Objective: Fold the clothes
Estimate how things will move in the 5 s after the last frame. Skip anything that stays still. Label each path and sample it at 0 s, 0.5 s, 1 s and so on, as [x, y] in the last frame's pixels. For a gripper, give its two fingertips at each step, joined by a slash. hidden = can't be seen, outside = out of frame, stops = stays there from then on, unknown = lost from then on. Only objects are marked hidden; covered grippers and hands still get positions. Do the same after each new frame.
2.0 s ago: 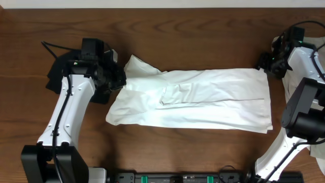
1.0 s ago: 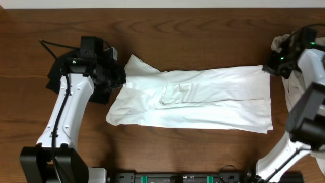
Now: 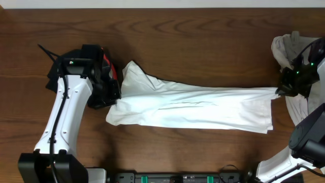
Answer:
white T-shirt: [187, 104] [186, 104] [186, 104] [186, 104] [190, 103] [209, 97] [206, 97] [191, 98] [186, 99] stops
robot's left gripper: [114, 103]/[116, 103] [104, 100]/[121, 95] [104, 98]/[123, 93] [104, 95]/[124, 91] [104, 94]/[124, 90] [103, 90]/[124, 85] [98, 76]/[122, 71] [98, 76]/[122, 71] [98, 76]/[122, 71] [98, 76]/[122, 71] [102, 83]/[125, 77]
robot's right gripper: [277, 92]/[278, 93] [271, 86]/[287, 95] [264, 91]/[282, 100] [256, 103]/[270, 109] [261, 110]/[261, 110] [289, 81]/[289, 81] [257, 75]/[257, 75] [199, 80]/[199, 80] [182, 95]/[188, 92] [203, 83]/[204, 82] [176, 100]/[177, 100]

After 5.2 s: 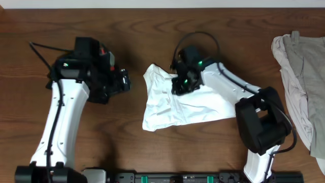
white T-shirt: [186, 99] [186, 99] [186, 99] [178, 102] [172, 102] [169, 99] [167, 97] [168, 98] [169, 99] [169, 99] [173, 100]
robot's left gripper: [111, 91]/[132, 85] [136, 98]/[155, 94] [146, 96]/[162, 92] [156, 105]/[157, 105] [138, 76]/[139, 76] [165, 91]/[166, 91] [179, 91]/[192, 94] [180, 95]/[192, 99] [149, 85]/[160, 86] [145, 89]/[163, 89] [150, 95]/[165, 96]
robot's right gripper: [173, 92]/[176, 92] [191, 79]/[196, 79] [219, 76]/[223, 76] [230, 74]/[234, 75] [232, 73]/[236, 74] [232, 73]/[235, 74] [232, 74]/[235, 75] [231, 73]/[236, 75] [231, 74]/[235, 75] [222, 75]/[228, 76] [222, 77]/[227, 78]

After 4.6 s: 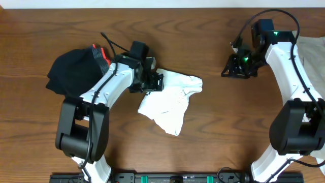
white T-shirt: [169, 99] [174, 101] [167, 95] [109, 57] [87, 69] stops
robot's left gripper: [145, 89]/[164, 89] [154, 97]/[167, 98] [163, 94]/[164, 94] [101, 62]/[102, 61] [64, 81]/[77, 71] [43, 66]/[63, 56] [94, 85]/[126, 97] [80, 96]/[115, 104] stops
robot's right gripper: [222, 75]/[227, 76] [222, 77]/[227, 78] [222, 77]/[227, 78] [222, 78]/[227, 79] [223, 82]/[227, 83] [221, 68]/[228, 69] [237, 69]/[262, 62] [244, 104]/[277, 93] [244, 111]/[277, 100] [236, 106]/[266, 98] [224, 119]/[249, 112]

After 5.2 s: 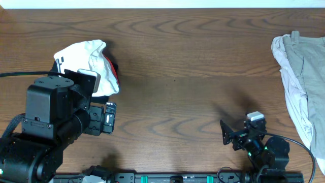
robot's left gripper: [80, 97]/[115, 104] [80, 97]/[115, 104] [61, 96]/[99, 101] [29, 120]/[71, 112] [59, 110]/[94, 107] [80, 107]/[111, 109] [92, 102]/[119, 105] stops

